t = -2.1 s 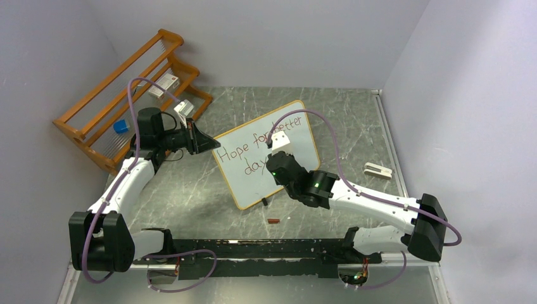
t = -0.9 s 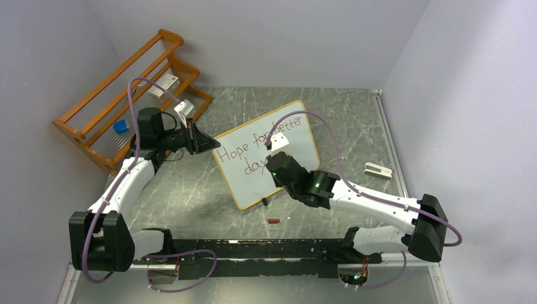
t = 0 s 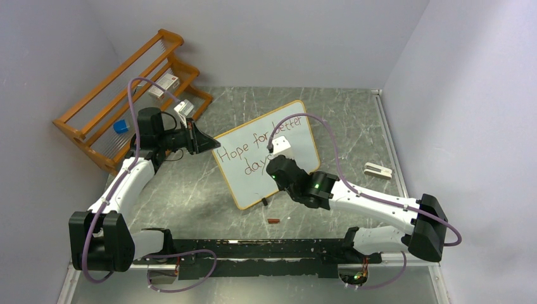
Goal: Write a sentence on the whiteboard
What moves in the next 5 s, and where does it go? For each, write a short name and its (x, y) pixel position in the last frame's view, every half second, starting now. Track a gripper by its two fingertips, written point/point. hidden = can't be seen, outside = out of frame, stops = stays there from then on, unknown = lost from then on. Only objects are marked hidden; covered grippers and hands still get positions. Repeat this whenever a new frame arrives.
white marker pen: hidden hidden hidden hidden hidden (293, 159) (306, 154) (317, 153) (326, 154) (333, 155) (335, 155)
robot's left gripper: (219, 144)/(220, 145) (219, 144)/(220, 145) (219, 144)/(220, 145) (219, 144)/(220, 145) (219, 144)/(220, 145) (217, 143)/(221, 146) (202, 136)/(215, 143) (226, 165)/(239, 178) (258, 200)/(267, 217) (273, 212)/(276, 226) (274, 219)/(275, 227)
robot's right gripper: (279, 173)/(281, 172) (277, 174)/(279, 173) (283, 169)/(285, 168) (284, 168)/(286, 167) (285, 168)/(287, 167) (296, 162)/(298, 161) (309, 157)/(311, 156) (318, 157)/(321, 157) (328, 159)/(330, 158) (335, 158)/(338, 158) (335, 158)/(338, 158)

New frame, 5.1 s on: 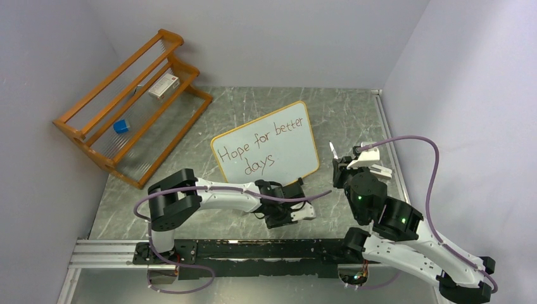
white marker pen: (336, 155) (336, 155) (336, 155) (334, 155) (321, 155) (298, 162) (277, 170) (269, 173) stops
robot's left gripper: (276, 219)/(276, 226) (275, 219)/(276, 227) (273, 221)/(274, 224) (266, 220)/(266, 222) (261, 193)/(261, 195) (252, 168)/(252, 170) (245, 161)/(245, 163) stops
robot's right gripper: (336, 158)/(338, 158) (336, 158)/(339, 158) (336, 158)/(339, 158) (335, 158)/(338, 158) (326, 159)/(329, 159) (296, 169)/(298, 168) (283, 175)/(284, 173) (276, 179)/(277, 176) stops

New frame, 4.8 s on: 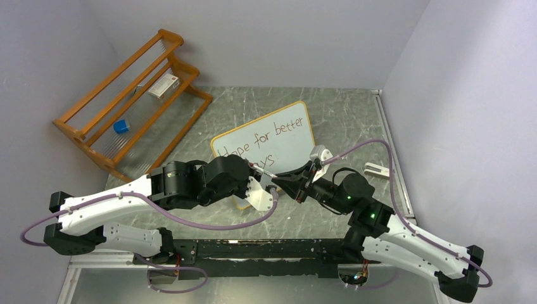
white marker pen: (266, 173) (265, 176) (265, 178) (266, 180) (266, 176) (270, 166) (277, 160) (276, 158) (276, 160) (275, 160) (277, 155)
red marker cap: (250, 165) (250, 168) (250, 171) (252, 173) (252, 169) (251, 153) (265, 148) (265, 147) (265, 149) (264, 149) (267, 144)
robot's left gripper: (247, 162)/(247, 165) (247, 166)/(246, 168) (247, 170)/(246, 172) (250, 171)/(249, 173) (255, 163)/(250, 176) (242, 130)/(261, 156) (237, 134)/(264, 138) (246, 136)/(262, 133) (258, 139)/(265, 137) (262, 141)/(264, 140) (266, 138)/(268, 137)
robot's right gripper: (273, 177)/(274, 175) (270, 177)/(271, 175) (268, 180)/(269, 178) (267, 180)/(268, 178) (266, 176)/(267, 174) (271, 167)/(272, 165) (277, 160)/(279, 158) stops

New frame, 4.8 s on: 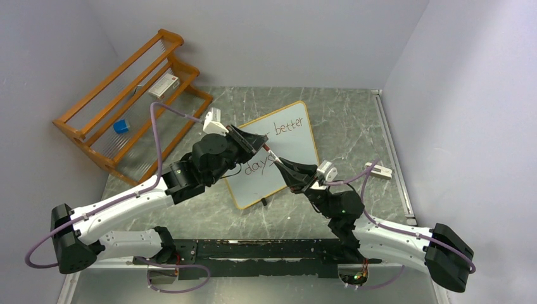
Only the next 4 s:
white marker pen: (275, 157) (281, 151) (287, 145) hidden hidden hidden (339, 179) stops
red marker cap: (265, 147) (272, 139) (278, 132) hidden hidden hidden hidden (344, 167) (344, 167)
robot's left gripper: (265, 140)/(267, 138) (266, 136)/(268, 135) (256, 143)/(267, 141) (205, 118)/(232, 115) (163, 133)/(191, 127) (150, 143)/(179, 138) (146, 146)/(174, 142) (135, 154)/(165, 150) (136, 163)/(165, 159)
robot's right gripper: (276, 160)/(278, 158) (276, 155)/(277, 154) (283, 151)/(285, 149) (312, 146)/(315, 146) (344, 161)/(346, 162) (345, 171)/(347, 172) (338, 168)/(348, 176) (353, 145)/(376, 158) (363, 154)/(390, 165)

